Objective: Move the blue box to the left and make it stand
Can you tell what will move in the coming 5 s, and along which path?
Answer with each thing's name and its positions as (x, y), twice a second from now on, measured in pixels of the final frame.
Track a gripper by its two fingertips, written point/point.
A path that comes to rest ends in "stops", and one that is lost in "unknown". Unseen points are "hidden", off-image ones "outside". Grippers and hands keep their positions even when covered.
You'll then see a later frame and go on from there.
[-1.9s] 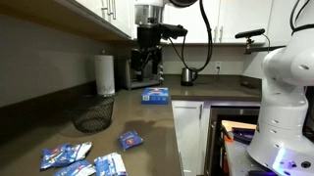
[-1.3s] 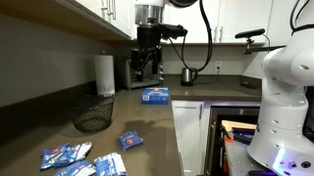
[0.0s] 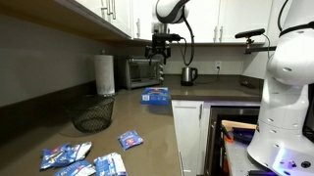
gripper: (164, 65)/(151, 65) (164, 77)/(150, 77) (164, 88)/(150, 88) (163, 93)/(149, 93) (160, 95)/(146, 95) (156, 97)/(142, 98) (157, 95)/(142, 95) (157, 69)/(143, 66) (158, 77)/(144, 74) (159, 86)/(146, 85) (159, 92)/(146, 92)

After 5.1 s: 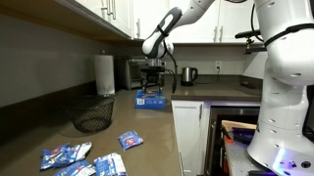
blue snack box: (150, 99) (150, 100) (150, 102) (150, 104) (150, 104) (149, 106) stops
gripper: (159, 93)/(146, 93) (159, 95)/(146, 96) (159, 97)/(145, 98) (162, 99)/(146, 100) (164, 102)/(147, 103) (163, 104)/(146, 105) (168, 104)/(149, 106) (169, 93)/(150, 95) (167, 82)/(151, 82) (166, 75)/(151, 74) (165, 79)/(151, 79)

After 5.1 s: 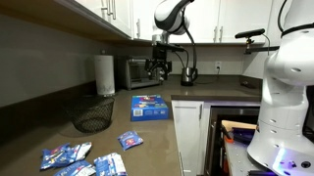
gripper: (165, 80)/(151, 80) (165, 83)/(154, 83) (165, 90)/(156, 90) (163, 91)/(154, 91) (161, 91)/(153, 92) (159, 94)/(152, 94) (156, 96)/(150, 95) (158, 94)/(152, 95) (157, 94)/(151, 95) (155, 97)/(149, 97) (156, 95)/(150, 94)

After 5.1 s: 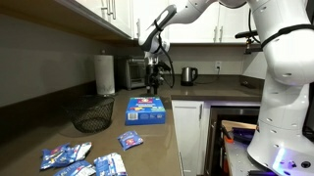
gripper: (156, 95)/(150, 94) (155, 95)/(149, 95) (155, 95)/(149, 95) (156, 97)/(151, 95) (157, 98)/(151, 95) (156, 97)/(150, 94) (156, 97)/(150, 94) (155, 96)/(149, 94) (154, 100)/(148, 99) (153, 104)/(147, 103) (153, 104)/(149, 102)

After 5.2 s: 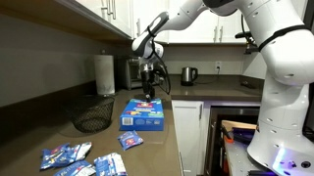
blue snack box: (143, 115) (142, 114) (143, 111) (144, 106) (145, 103) (147, 99) (147, 97) (148, 95) (148, 93) stops
gripper: (153, 103)/(150, 102) (151, 99)/(151, 99) (153, 93)/(153, 93) (155, 88)/(155, 88) (155, 84)/(155, 84) (157, 80)/(157, 80) (159, 78)/(159, 78) (157, 74)/(157, 74) (157, 72)/(157, 72) stops

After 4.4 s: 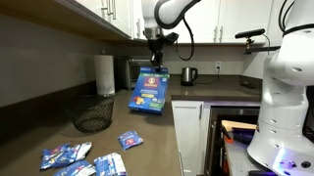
gripper: (159, 71)/(159, 71) (158, 71)/(158, 71) (156, 73)/(156, 73) (157, 70)/(157, 70) (158, 67)/(158, 67) (158, 69)/(158, 69) (158, 69)/(158, 70) (160, 73)/(158, 77) (161, 70)/(157, 78) (161, 68)/(157, 76) (161, 66)/(157, 73)

